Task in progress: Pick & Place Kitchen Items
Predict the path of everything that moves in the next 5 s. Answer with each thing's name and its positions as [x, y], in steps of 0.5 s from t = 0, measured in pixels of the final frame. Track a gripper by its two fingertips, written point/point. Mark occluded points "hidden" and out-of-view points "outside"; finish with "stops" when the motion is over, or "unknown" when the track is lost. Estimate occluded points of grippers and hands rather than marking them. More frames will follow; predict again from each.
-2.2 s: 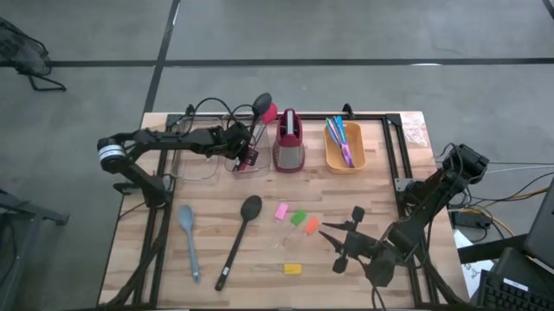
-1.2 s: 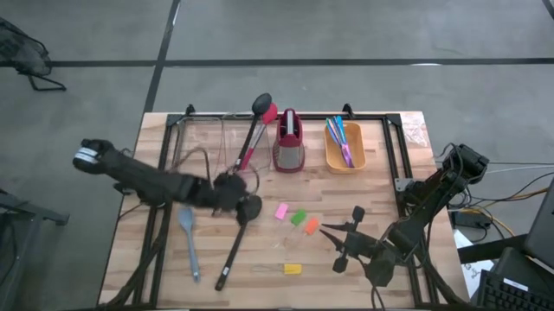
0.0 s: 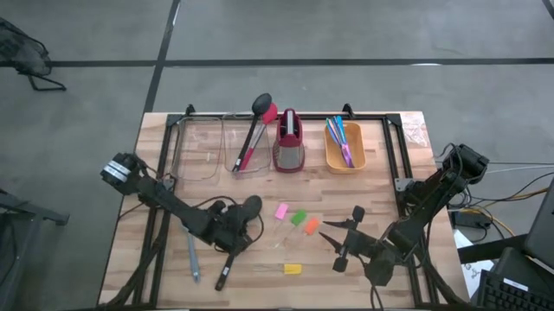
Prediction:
black slotted spoon: [237, 241] [236, 239] [234, 235] [234, 216] [240, 172] [246, 128] [248, 121] [249, 124] [250, 127] stops
robot's left gripper: [242, 220]/[247, 227] [241, 219]/[248, 227] [246, 218]/[247, 219] [249, 216]/[250, 218] [248, 174]/[249, 175] [249, 110]/[250, 111] [251, 99]/[253, 100] [254, 109]/[256, 110] [254, 115]/[256, 116] [255, 116]/[257, 117] [253, 111]/[255, 112]

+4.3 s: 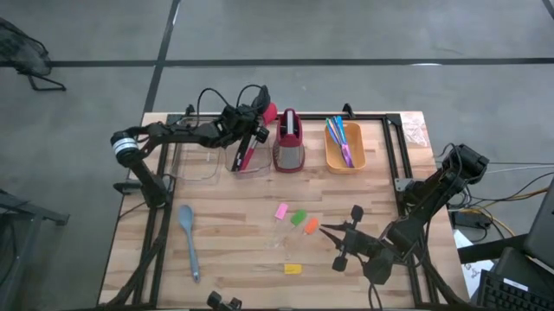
blue-grey spoon: [190, 242] [190, 242] [190, 242] [190, 242] [190, 242] [190, 242] [191, 242] [194, 241] [197, 237] [205, 231] [219, 211]
robot's left gripper: [255, 116]/[257, 117] [254, 114]/[256, 115] [247, 116]/[249, 117] [233, 158]/[235, 159] [222, 205]/[230, 213] [187, 231]/[197, 239] [183, 232]/[194, 240] [191, 235]/[199, 243] [198, 232]/[201, 235] [206, 226]/[208, 228] [222, 209]/[224, 211]

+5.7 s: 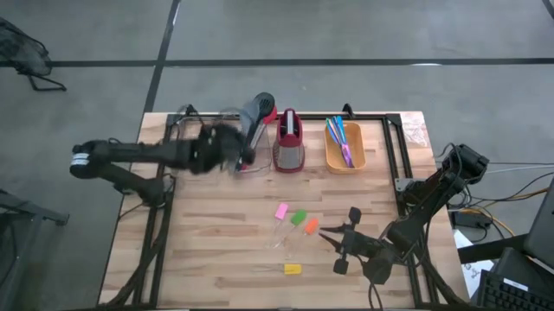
blue-grey spoon: [238, 136] [241, 123] [248, 132] [245, 137] stops
robot's left gripper: [238, 131]/[241, 132] [241, 117]/[243, 118] [246, 127]/[249, 128] [241, 128]/[248, 130] [261, 155]/[265, 162] [280, 232]/[279, 243] [291, 260]/[288, 275] [295, 263]/[292, 278] [292, 257]/[291, 269] [291, 263]/[291, 264] [293, 263]/[292, 265]

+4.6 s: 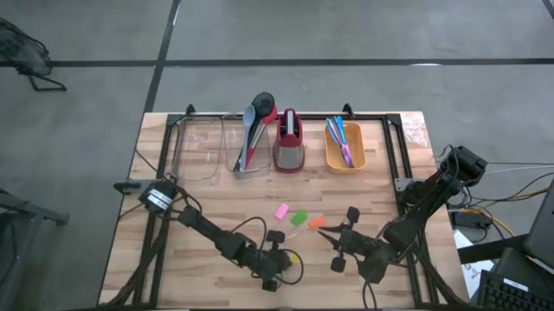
robot's left gripper: [291, 263]/[291, 264] [294, 262]/[294, 264] [291, 253]/[290, 266] [285, 247]/[286, 259] [282, 247]/[282, 250] [283, 249]/[283, 249] [274, 253]/[274, 260] [266, 245]/[265, 255] [284, 253]/[282, 263] [286, 248]/[285, 258] [287, 244]/[287, 259]

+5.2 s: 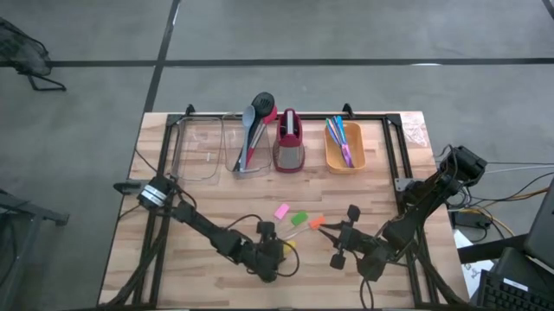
robot's left gripper: [286, 242]/[286, 258] [282, 239]/[284, 253] [282, 247]/[282, 249] [284, 250]/[284, 250] [284, 247]/[284, 260] [283, 244]/[284, 256] [281, 249]/[281, 249] [276, 250]/[276, 252] [259, 238]/[259, 249] [266, 243]/[265, 256] [263, 245]/[262, 258]
robot's right gripper: [319, 229]/[320, 225] [319, 229]/[320, 225] [319, 228]/[320, 226] [319, 229]/[320, 225] [319, 229]/[320, 225] [319, 228]/[320, 226] [319, 228]/[320, 225] [319, 229]/[320, 225] [319, 228]/[320, 226] [311, 240]/[311, 237] [291, 256]/[292, 245]

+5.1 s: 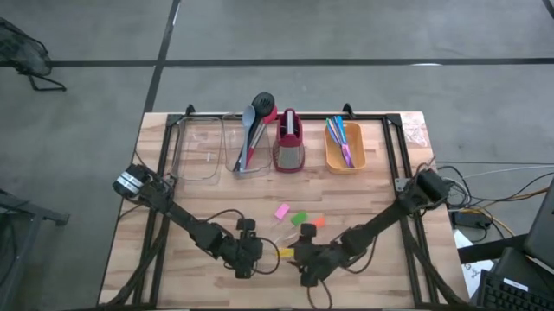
yellow spatula with clear handle: [270, 253] [270, 252] [270, 254] [271, 250] [272, 246] [271, 246] [271, 246] [270, 247] [269, 247] [257, 224] [243, 195]
robot's left gripper: [262, 245]/[261, 258] [261, 248]/[260, 261] [261, 247]/[260, 260] [256, 247]/[254, 260] [253, 247]/[251, 260] [256, 237]/[255, 251] [255, 238]/[255, 249] [257, 245]/[257, 246] [257, 247]/[257, 247] [256, 236]/[256, 237] [243, 207]/[244, 207]
robot's right gripper: [288, 260]/[288, 247] [285, 256]/[286, 241] [288, 253]/[288, 252] [287, 251]/[287, 251] [289, 244]/[289, 243] [288, 245]/[288, 245] [287, 245]/[287, 245] [287, 245]/[287, 244] [287, 245]/[287, 245] [284, 252]/[284, 241] [285, 258]/[286, 243]

